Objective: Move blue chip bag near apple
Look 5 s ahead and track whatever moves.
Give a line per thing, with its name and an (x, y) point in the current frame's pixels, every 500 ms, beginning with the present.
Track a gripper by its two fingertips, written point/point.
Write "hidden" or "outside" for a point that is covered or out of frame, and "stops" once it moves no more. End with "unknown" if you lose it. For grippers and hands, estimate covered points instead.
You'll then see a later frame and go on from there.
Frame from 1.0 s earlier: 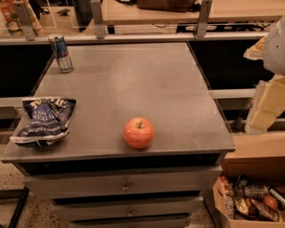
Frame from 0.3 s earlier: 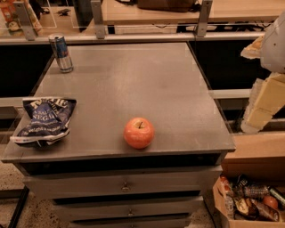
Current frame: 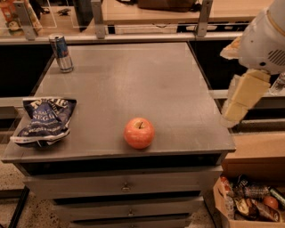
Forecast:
robot gripper: (228, 125)/(221, 54) (179, 123)/(175, 57) (136, 124)/(135, 61) (107, 128)/(108, 67) (86, 132)/(89, 73) (75, 139)/(79, 79) (65, 147)/(69, 85) (58, 152)/(62, 90) (54, 156)/(59, 94) (56, 154)/(60, 93) (58, 151)/(62, 92)

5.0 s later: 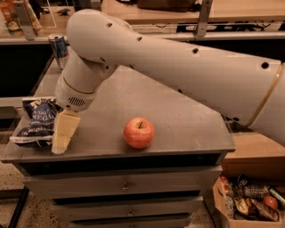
blue chip bag: (45, 122) (39, 120) (38, 118) (40, 115) (44, 111) (49, 106) (55, 101) (66, 98) (75, 97) (82, 94) (92, 89)
robot gripper: (58, 151)/(62, 92) (56, 140)/(59, 113) (55, 133)/(57, 121) (56, 126)/(57, 120) (60, 121)/(61, 115) (65, 116)/(65, 110) (72, 111)/(72, 105) (83, 109)/(83, 103) (94, 109)/(94, 103) (102, 105)/(101, 100) (112, 100)/(111, 94)

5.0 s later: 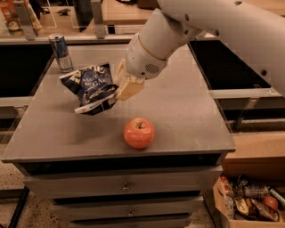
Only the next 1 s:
blue chip bag: (92, 89) (107, 97) (114, 104)
robot gripper: (112, 100)/(111, 94) (123, 104)/(116, 82) (138, 116)/(118, 60)

